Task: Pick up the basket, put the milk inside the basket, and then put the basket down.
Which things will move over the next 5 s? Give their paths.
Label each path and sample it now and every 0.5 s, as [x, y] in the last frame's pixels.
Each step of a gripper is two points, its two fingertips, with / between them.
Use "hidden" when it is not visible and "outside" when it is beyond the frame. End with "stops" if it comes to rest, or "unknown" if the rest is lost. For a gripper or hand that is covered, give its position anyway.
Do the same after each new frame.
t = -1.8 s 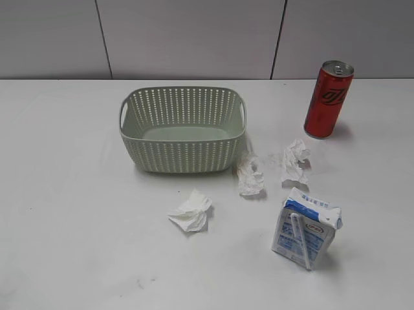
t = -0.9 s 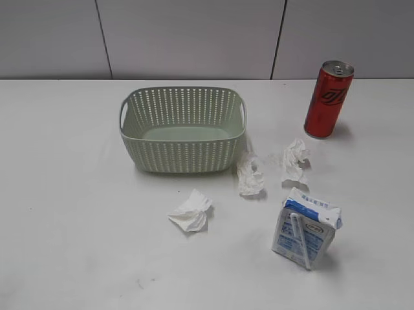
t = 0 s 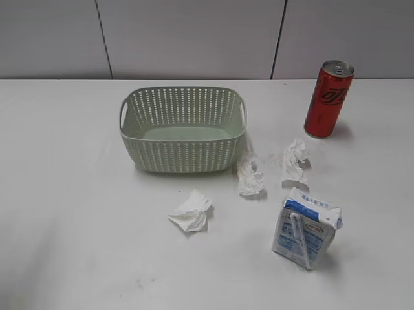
green plastic basket: [183, 130] [183, 130] [183, 130] [183, 130] [182, 132] [173, 121] [156, 101] [131, 150] [131, 158] [139, 169] [139, 169]
left gripper: outside [2, 68]/[47, 68] [47, 95]/[82, 95] [91, 123]/[117, 122] [117, 137]/[131, 137] [107, 128]/[115, 130] [82, 116]/[92, 119] [54, 162]/[66, 165] [55, 169]/[66, 171] [63, 178]/[74, 181] [63, 178]/[74, 181]
right gripper: outside outside outside outside outside outside outside outside [380, 213]/[405, 201] [297, 217]/[326, 203] [293, 247]/[316, 232]

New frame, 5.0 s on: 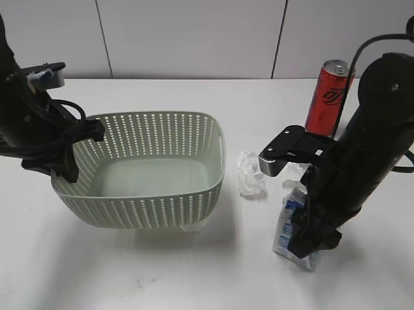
green plastic basket: [139, 169] [140, 169] [140, 168] [141, 167] [141, 165] [143, 162] [142, 167] [142, 172] [142, 173] [152, 162] [166, 147]
blue and white milk carton: [307, 229] [292, 167] [277, 104] [216, 97] [175, 123] [174, 146] [175, 161] [174, 163] [175, 162] [181, 151] [191, 136]
left gripper: [63, 178]/[74, 181] [64, 178]/[74, 181] [64, 177]/[75, 180] [65, 176]/[76, 179] [67, 174]/[77, 177] [68, 172]/[78, 175] [67, 174]/[78, 178] [66, 178]/[77, 181] [66, 180]/[77, 183] [80, 168]/[90, 172] [100, 153]/[108, 156]
right gripper: [294, 253]/[317, 237] [281, 185]/[305, 171] [268, 117]/[293, 104] [207, 110]/[229, 95] [163, 136]/[184, 121] [161, 150]/[183, 137] [162, 151]/[184, 137] [226, 132]/[255, 122] [334, 106]/[372, 101] outside outside

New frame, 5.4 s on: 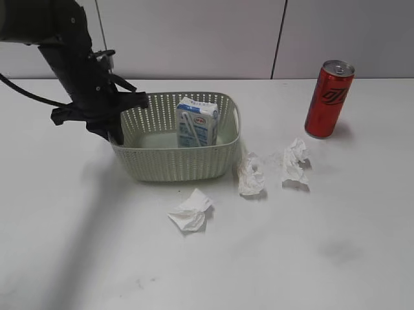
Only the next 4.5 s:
green plastic basket: [176, 136] [179, 127] stops
blue and white milk carton: [197, 125] [200, 115] stops
left gripper: [114, 142]/[121, 145] [120, 133]/[127, 135] [113, 129]/[133, 127] [102, 129]/[140, 121] outside outside outside outside outside outside

